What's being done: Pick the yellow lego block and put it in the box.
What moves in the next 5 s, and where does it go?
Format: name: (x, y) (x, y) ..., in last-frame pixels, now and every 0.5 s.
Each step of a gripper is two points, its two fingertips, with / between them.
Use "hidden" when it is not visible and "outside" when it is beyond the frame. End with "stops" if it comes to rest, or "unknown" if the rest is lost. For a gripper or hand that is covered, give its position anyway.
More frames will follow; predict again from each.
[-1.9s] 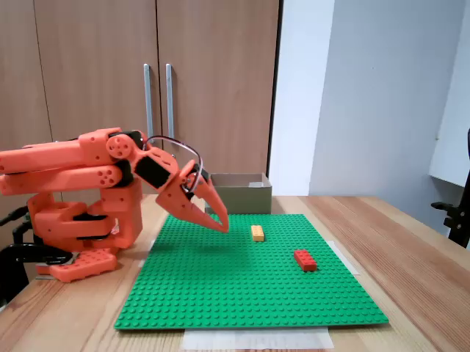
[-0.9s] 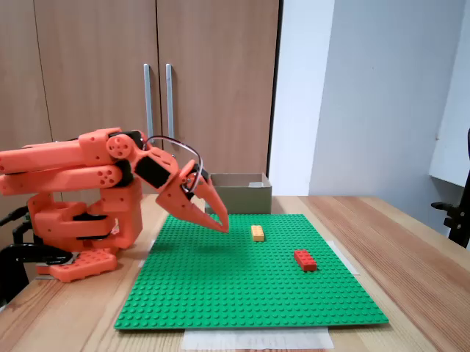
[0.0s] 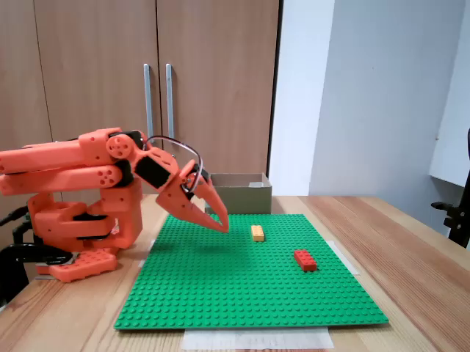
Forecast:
gripper: (223, 241)/(223, 241) (223, 241)/(223, 241) (223, 241)/(223, 241) (223, 241)/(223, 241) (223, 241)/(223, 241) (223, 241)/(223, 241) (223, 241)/(223, 241) (221, 243)/(221, 243) (223, 224)/(223, 224) (229, 210)/(230, 209) (215, 217)/(252, 207)

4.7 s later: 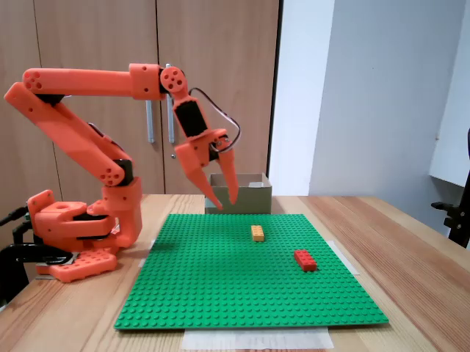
gripper: (223, 210)/(231, 207) (220, 214)/(262, 205) (227, 218)/(273, 211) (238, 226)/(279, 222) (238, 230)/(278, 229) (239, 234)/(278, 233) (243, 238)/(281, 238) (244, 240)/(282, 239) (245, 239)/(280, 238) stops

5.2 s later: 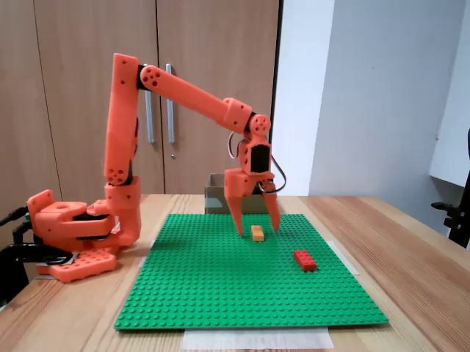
yellow lego block: (257, 233) (253, 234) (250, 234) (255, 231) (257, 223) (255, 208) (249, 190) (238, 168) (229, 154) (234, 169) (236, 182)
gripper: (243, 237)/(277, 236) (245, 238)/(268, 237) (246, 238)/(255, 238) (249, 239)/(257, 239) (258, 230)/(267, 229) (260, 216)/(269, 214) (246, 201)/(255, 198) (240, 167)/(247, 163) (223, 153)/(228, 149) (229, 169)/(234, 166) (239, 185)/(242, 182)

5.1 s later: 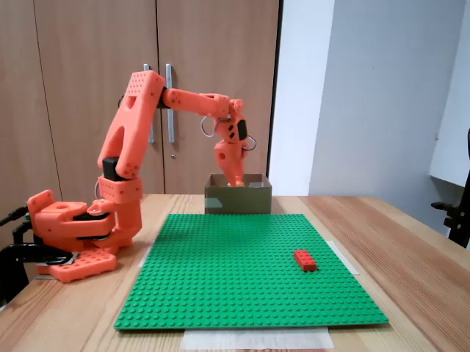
gripper: (235, 186)/(239, 184) (232, 199)/(236, 197) (233, 202)/(240, 198) (247, 151)/(249, 150) (281, 133)/(281, 133) (270, 141)/(270, 141) (259, 187)/(259, 187) (237, 213)/(237, 213) (233, 230)/(233, 230) (230, 237)/(230, 237) (228, 239)/(228, 239)

